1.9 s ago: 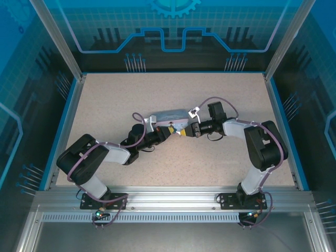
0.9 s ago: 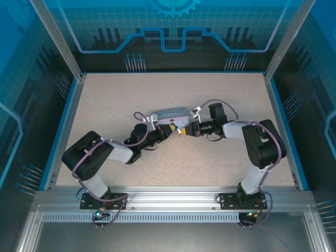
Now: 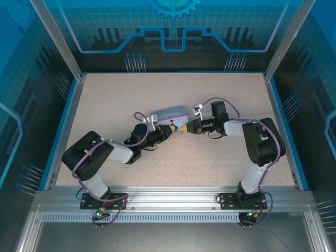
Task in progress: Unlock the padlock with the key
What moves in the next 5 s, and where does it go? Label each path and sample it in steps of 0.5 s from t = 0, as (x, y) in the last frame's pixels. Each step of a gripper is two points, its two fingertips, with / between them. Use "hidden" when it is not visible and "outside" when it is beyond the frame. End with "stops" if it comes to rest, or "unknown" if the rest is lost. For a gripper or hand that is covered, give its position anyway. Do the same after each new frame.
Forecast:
light blue tin box: (170, 117) (170, 117) (170, 116) (170, 115) (169, 115) (169, 115) (170, 114) (171, 112) (172, 110) (173, 112) (174, 115)
small blue padlock: (175, 127) (175, 127) (175, 126) (175, 125) (175, 125) (175, 124) (175, 122) (176, 120) (177, 119) (178, 120) (179, 126)
small metal keys on ring: (181, 130) (181, 130) (181, 128) (181, 128) (181, 127) (181, 127) (181, 124) (182, 122) (182, 121) (183, 122) (184, 129)
robot's left gripper: (174, 129)/(174, 129) (174, 129)/(174, 129) (174, 128)/(174, 127) (174, 126)/(174, 126) (174, 127)/(174, 127) (174, 126)/(174, 126) (174, 123)/(175, 123) (176, 121)/(176, 121) (177, 120)/(177, 120) (177, 121)/(177, 121) (178, 127)/(178, 127)
robot's right gripper: (182, 129)/(182, 129) (182, 130)/(182, 130) (182, 128)/(182, 128) (182, 127)/(182, 127) (182, 127)/(182, 127) (182, 126)/(182, 126) (183, 124)/(183, 124) (183, 122)/(183, 122) (183, 120)/(183, 120) (183, 121)/(183, 121) (184, 127)/(184, 127)

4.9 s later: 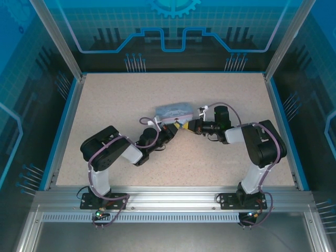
light blue tin box: (174, 114) (175, 118) (175, 121) (174, 121) stops
small blue padlock: (180, 124) (178, 131) (176, 137) (175, 137) (175, 137) (175, 138) (175, 138) (173, 138) stops
small metal keys on ring: (184, 127) (182, 135) (181, 140) (180, 141) (179, 141) (179, 141) (179, 142) (177, 143) (175, 144) stops
robot's left gripper: (178, 126)/(178, 126) (179, 135)/(181, 133) (173, 141)/(177, 137) (172, 140)/(176, 136) (174, 139)/(176, 137) (175, 139)/(175, 138) (175, 139)/(175, 139) (172, 140)/(172, 139) stops
robot's right gripper: (184, 127)/(184, 127) (182, 135)/(182, 136) (182, 140)/(182, 140) (180, 141)/(180, 141) (180, 141)/(180, 141) (180, 141)/(180, 141) (182, 139)/(186, 139) (185, 147)/(191, 141) (180, 150)/(184, 144) (175, 145)/(178, 140) (176, 144)/(178, 140)

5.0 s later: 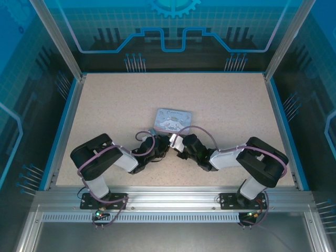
small blue padlock: (171, 138) (171, 138) (171, 137) (172, 138) (171, 138) (169, 141) (169, 141) (170, 141) (170, 141) (173, 140) (178, 139)
robot's left gripper: (171, 140)/(172, 139) (171, 140)/(172, 139) (172, 139)/(172, 139) (173, 139)/(173, 139) (171, 140)/(171, 140) (170, 141)/(171, 140) (164, 147)/(167, 141) (140, 135)/(147, 125) (147, 119)/(158, 111) (160, 121)/(168, 116) (160, 126)/(169, 120)
robot's right gripper: (176, 144)/(178, 141) (177, 142)/(178, 141) (178, 142)/(178, 142) (179, 143)/(179, 143) (178, 142)/(182, 137) (178, 129)/(184, 125) (179, 128)/(188, 125) (184, 126)/(196, 123) (182, 129)/(196, 128) (180, 125)/(194, 125) (180, 114)/(194, 113)

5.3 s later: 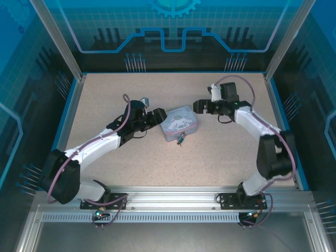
robot's left gripper: (156, 120)/(165, 115) (169, 116)/(178, 112) (174, 117)/(182, 113) stops
robot's right gripper: (194, 107)/(208, 107) (190, 140)/(197, 143) (182, 141)/(187, 144) (181, 139)/(184, 141) (179, 139)/(183, 141) (180, 141)/(181, 141) (181, 140)/(185, 142) (178, 136)/(182, 137) (176, 134)/(182, 137) (175, 133)/(181, 135) (174, 136)/(179, 137)

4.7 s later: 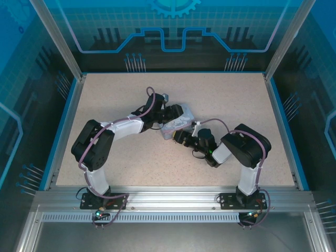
robot's right gripper: (174, 133)/(180, 135) (175, 138)/(178, 138) (176, 138)/(178, 139) (179, 139)/(180, 139) (179, 140)/(181, 141) (178, 138)/(181, 140) (179, 139)/(179, 139) (178, 138)/(182, 140) (175, 136)/(180, 137) (172, 138)/(176, 140) (176, 141)/(177, 141)

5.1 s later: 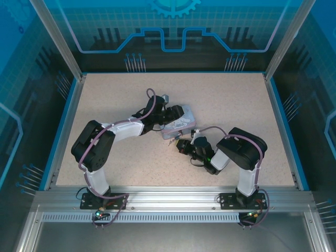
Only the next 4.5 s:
light blue tin box: (177, 122) (177, 122) (176, 122) (174, 121) (172, 121) stops
small metal keys on ring: (171, 142) (171, 142) (172, 142) (175, 141) stops
robot's left gripper: (175, 117)/(183, 113) (173, 118)/(182, 113) (154, 105)/(168, 98) (162, 109)/(174, 105) (158, 117)/(170, 113) (146, 112)/(158, 108) (139, 122)/(151, 116) stops
robot's right gripper: (177, 142)/(177, 142) (178, 141)/(181, 142) (185, 134)/(197, 139) (185, 129)/(196, 135) (182, 116)/(192, 123) (192, 125)/(198, 129) (185, 138)/(189, 140) (182, 135)/(185, 137) (181, 135)/(183, 136) (180, 135)/(181, 135)

